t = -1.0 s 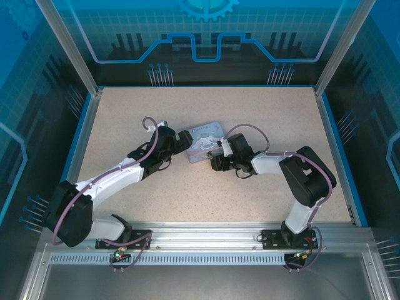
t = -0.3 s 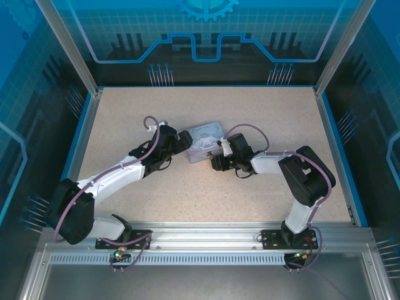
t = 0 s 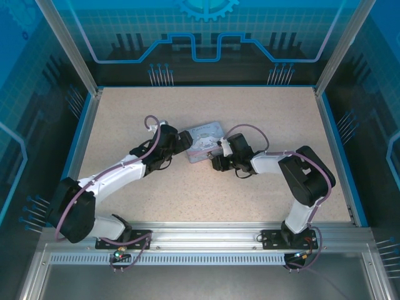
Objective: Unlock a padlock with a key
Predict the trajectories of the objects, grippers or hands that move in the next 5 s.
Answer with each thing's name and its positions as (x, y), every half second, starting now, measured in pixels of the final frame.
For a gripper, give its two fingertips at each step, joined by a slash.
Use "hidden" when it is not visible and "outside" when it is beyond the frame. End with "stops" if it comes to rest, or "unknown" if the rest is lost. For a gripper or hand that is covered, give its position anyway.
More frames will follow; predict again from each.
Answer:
blue cartoon tin box: (206, 142) (207, 141) (208, 141) (210, 142) (212, 141) (212, 139) (213, 137) (213, 136) stops
small blue padlock with key: (212, 157) (214, 157) (216, 157) (218, 157) (220, 156) (221, 154) (223, 152) (226, 149) (227, 147) (227, 143) (233, 141)
robot's left gripper: (165, 144)/(185, 135) (166, 143)/(186, 135) (170, 144)/(190, 139) (170, 149)/(191, 144) (175, 149)/(195, 145) (176, 149)/(197, 144) (179, 148)/(199, 144) (181, 148)/(201, 144) stops
robot's right gripper: (214, 162)/(219, 162) (216, 162)/(217, 162) (218, 163)/(219, 163) (218, 163)/(219, 163) (218, 162)/(219, 162) (219, 159)/(220, 159) (224, 155)/(224, 155) (227, 150)/(227, 150) (228, 148)/(228, 148) (228, 145)/(229, 145) (230, 142)/(231, 143)

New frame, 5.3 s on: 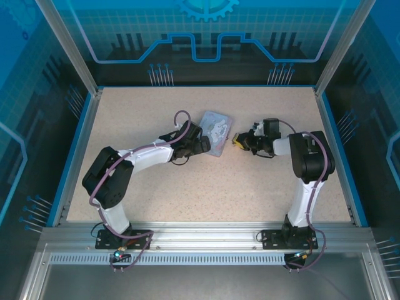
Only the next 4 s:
small blue padlock with key: (236, 140) (241, 149) (246, 158) stops
robot's left gripper: (184, 147)/(203, 143) (183, 147)/(204, 144) (179, 150)/(200, 148) (174, 144)/(196, 141) (154, 131)/(177, 127) (124, 129)/(148, 130) (124, 141)/(147, 140) (127, 139)/(148, 139) (126, 138)/(148, 137)
robot's right gripper: (236, 140)/(236, 141) (239, 144)/(240, 145) (245, 157)/(245, 158) (252, 153)/(261, 167) (265, 140)/(279, 155) (276, 135)/(297, 144) (276, 138)/(299, 143) (264, 142)/(286, 143) (263, 139)/(285, 139)

